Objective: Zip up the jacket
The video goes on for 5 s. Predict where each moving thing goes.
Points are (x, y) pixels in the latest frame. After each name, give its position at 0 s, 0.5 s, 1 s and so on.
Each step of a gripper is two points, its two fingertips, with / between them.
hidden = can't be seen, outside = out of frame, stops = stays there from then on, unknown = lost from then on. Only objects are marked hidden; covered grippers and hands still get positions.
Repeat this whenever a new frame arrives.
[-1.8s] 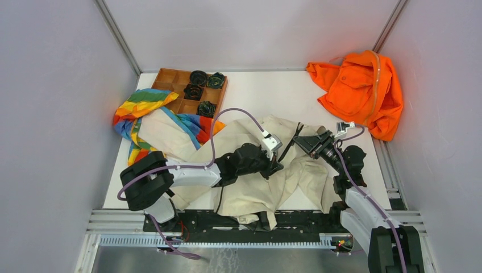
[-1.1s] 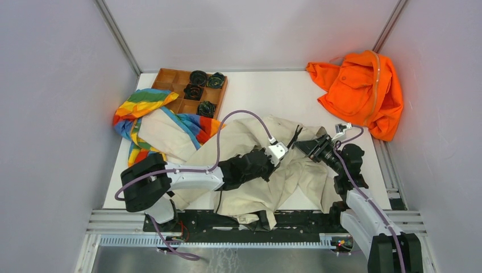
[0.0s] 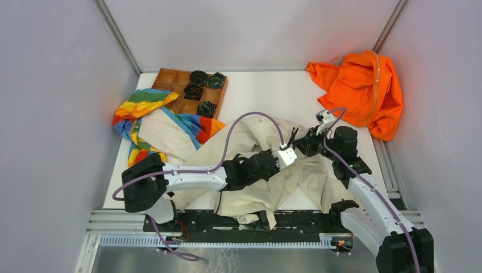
robot's left gripper: (277, 162)/(277, 162) (276, 164)/(276, 164) (274, 167)/(274, 167) (275, 173)/(275, 173) (275, 174)/(275, 174) (273, 175)/(273, 175) (273, 176)/(273, 176) (263, 154)/(270, 162) (275, 151)/(280, 162) (281, 145)/(284, 153) (285, 142)/(288, 148)
robot's right gripper: (294, 141)/(295, 140) (293, 146)/(301, 140) (299, 153)/(299, 138) (294, 152)/(291, 144) (291, 150)/(290, 148) (290, 151)/(290, 151) (290, 155)/(290, 155) (290, 146)/(290, 146) stops

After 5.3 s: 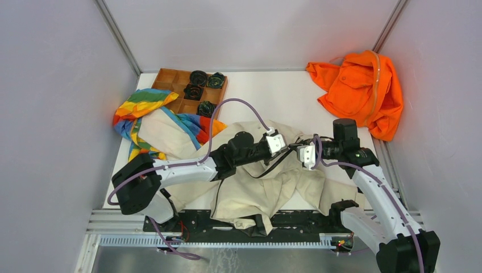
robot's left gripper: (288, 146)/(288, 147) (289, 147)/(289, 147) (289, 147)/(289, 147) (290, 148)/(290, 148) (291, 148)/(291, 148) (279, 146)/(287, 160) (287, 150)/(287, 150) (286, 146)/(286, 146) (287, 148)/(287, 148) (288, 144)/(288, 144) (286, 143)/(286, 143)
robot's right gripper: (289, 146)/(289, 146) (289, 148)/(289, 145) (289, 148)/(289, 145) (288, 147)/(288, 145) (288, 146)/(288, 146) (292, 134)/(292, 134) (299, 125)/(299, 125) (299, 119)/(299, 119) (298, 120)/(298, 120) (303, 116)/(303, 116) (300, 114)/(300, 114)

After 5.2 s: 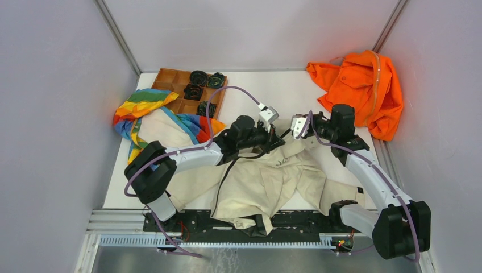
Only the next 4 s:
robot's left gripper: (285, 144)/(285, 144) (284, 144)/(284, 144) (279, 153)/(279, 153) (274, 148)/(274, 148) (278, 108)/(283, 113) (237, 99)/(254, 109) (238, 136)/(253, 142) (238, 131)/(253, 135) (228, 102)/(246, 104)
robot's right gripper: (299, 114)/(299, 114) (300, 115)/(300, 115) (310, 110)/(321, 91) (311, 120)/(323, 104) (308, 128)/(318, 108) (305, 152)/(311, 131) (302, 150)/(311, 135) (299, 143)/(310, 134) (315, 118)/(333, 106)

